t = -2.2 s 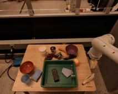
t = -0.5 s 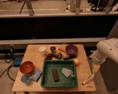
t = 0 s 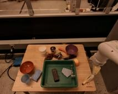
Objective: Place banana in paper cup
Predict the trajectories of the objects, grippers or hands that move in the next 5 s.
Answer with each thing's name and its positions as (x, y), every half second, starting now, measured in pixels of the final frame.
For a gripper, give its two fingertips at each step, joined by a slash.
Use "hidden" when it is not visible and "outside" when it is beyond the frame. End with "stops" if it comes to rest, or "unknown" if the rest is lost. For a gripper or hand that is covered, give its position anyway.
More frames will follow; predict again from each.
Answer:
banana peel: (89, 79) (89, 79) (88, 78) (88, 78) (87, 77) (87, 77) (85, 75) (82, 72) (79, 70) (75, 67) (72, 64)
robot's right gripper: (93, 74)/(90, 60) (93, 76)/(89, 62) (93, 78)/(88, 64) (91, 83)/(85, 69) (88, 82)/(85, 75) (87, 80)/(85, 76) (86, 75)/(85, 74) (83, 71)/(82, 71) (78, 67)/(78, 67) (73, 64)/(73, 63) (69, 61)/(69, 60)

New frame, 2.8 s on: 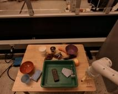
banana peel: (87, 77) (83, 74) (80, 71) (77, 68) (73, 65) (70, 62) (67, 59) (63, 56) (60, 53) (57, 50) (53, 47)
robot's right gripper: (86, 77)/(86, 76) (84, 73)/(83, 72) (81, 69)/(80, 69) (76, 66)/(75, 65) (71, 62)/(71, 61) (67, 59)/(67, 58) (65, 57)/(63, 55) (62, 54)/(60, 52) (60, 52)/(58, 50) (55, 50)/(54, 49) (53, 49)/(52, 48)

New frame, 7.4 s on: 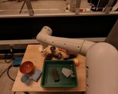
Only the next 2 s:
banana peel: (43, 48) (43, 47) (42, 46) (42, 46) (43, 48)
robot's right gripper: (45, 48)/(43, 46) (43, 47)/(42, 46) (42, 46)/(41, 46) (43, 48)/(38, 43) (45, 49)/(37, 41)

